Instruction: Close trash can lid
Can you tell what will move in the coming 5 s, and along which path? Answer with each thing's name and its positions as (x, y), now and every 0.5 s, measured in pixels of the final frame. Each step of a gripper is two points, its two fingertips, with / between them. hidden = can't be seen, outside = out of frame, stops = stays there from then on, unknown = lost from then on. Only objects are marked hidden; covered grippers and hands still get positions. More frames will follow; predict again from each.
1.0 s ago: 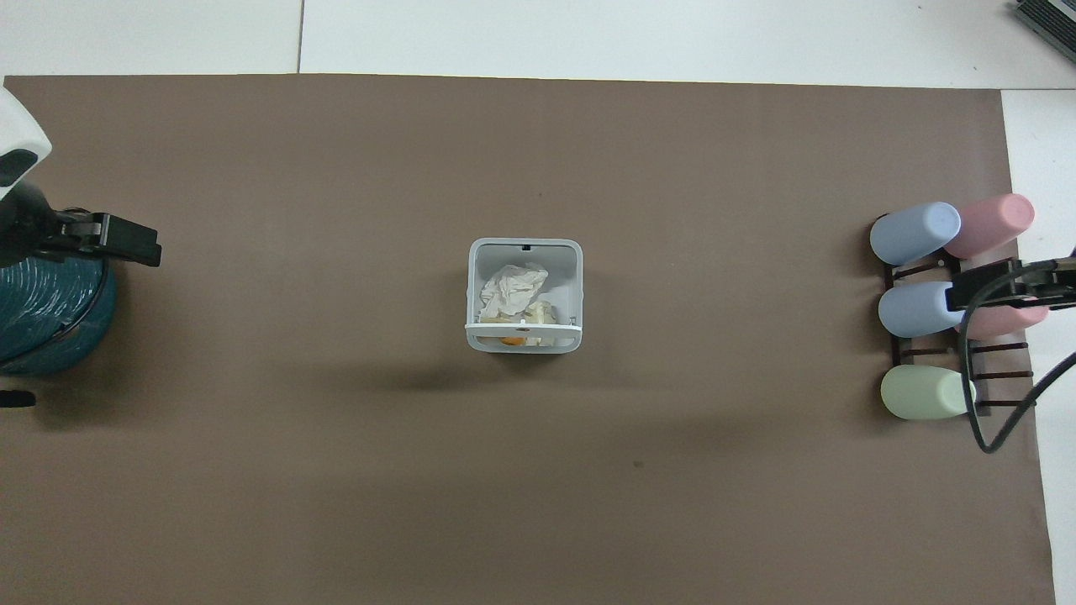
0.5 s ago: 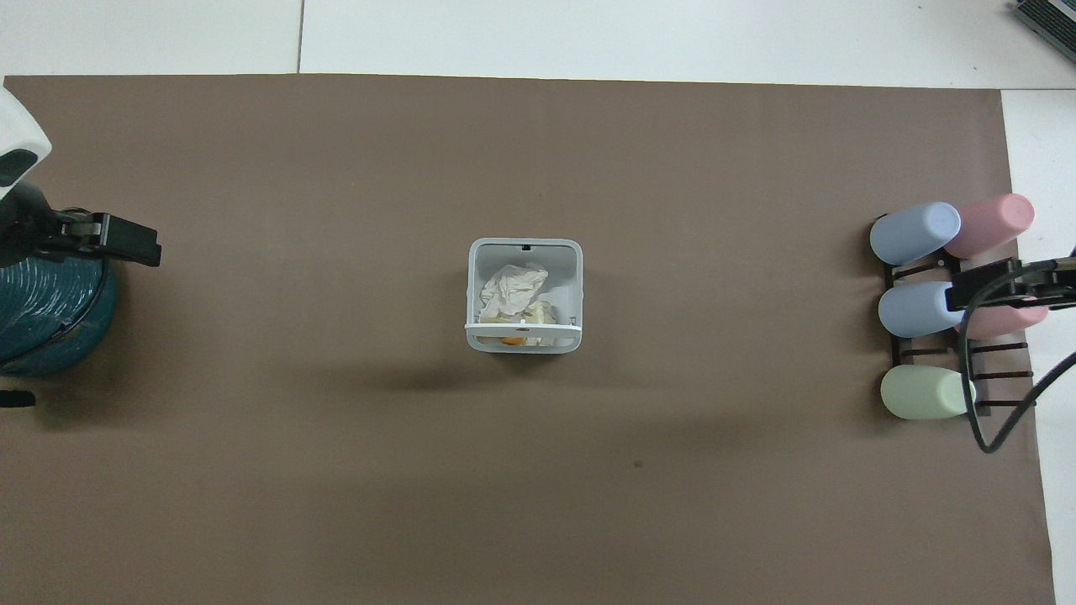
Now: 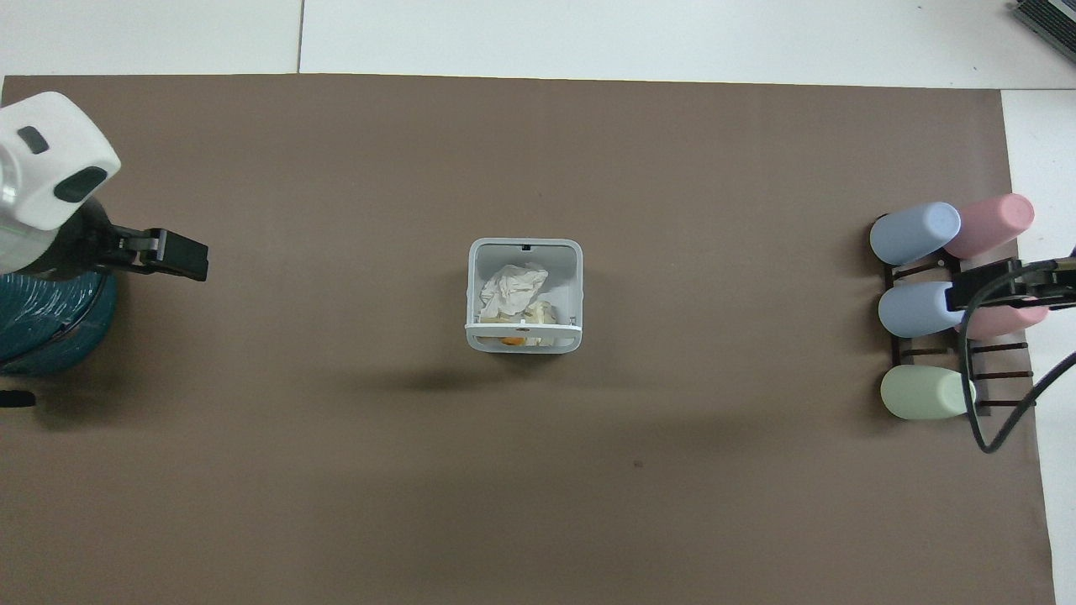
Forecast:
white trash can lid: (525, 334) (525, 334) (525, 334) (525, 334) (525, 323) (525, 301) stops
robot's left gripper: (261, 297)/(198, 295) (394, 378)/(372, 378) (475, 385)/(455, 386) (515, 342)/(496, 345) (529, 299)/(511, 304) (534, 281)/(518, 287) (538, 273)/(522, 279) (539, 276)/(522, 282) (542, 274)/(526, 279) (535, 258)/(517, 265) (442, 228)/(413, 239)

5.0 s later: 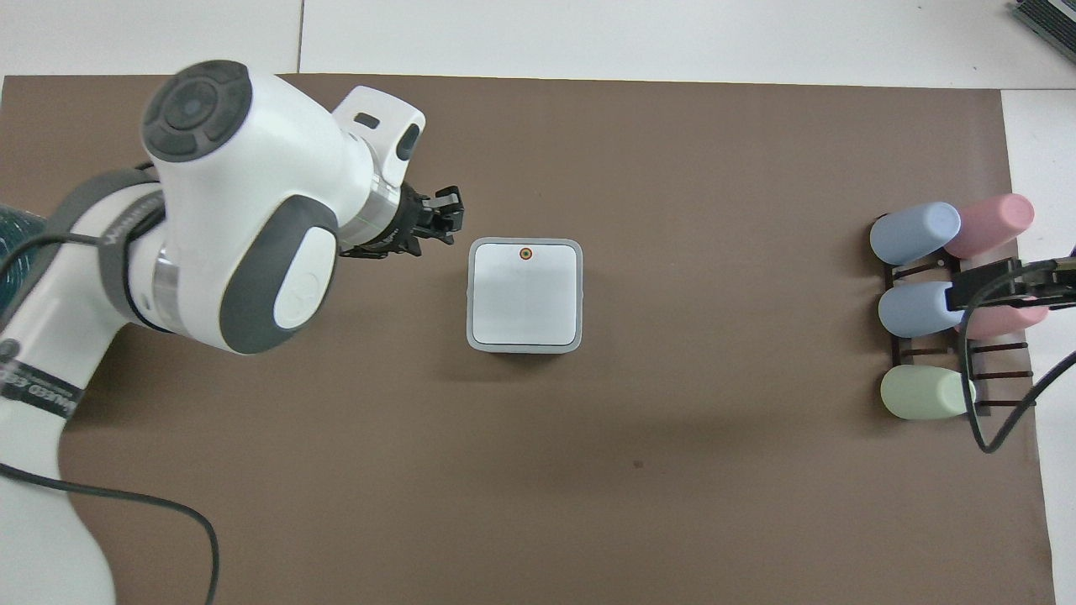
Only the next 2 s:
robot's left gripper: (442, 228)/(413, 239) (233, 216)/(184, 227) (174, 240)/(82, 245) (172, 240)/(78, 242) (192, 243)/(99, 242)

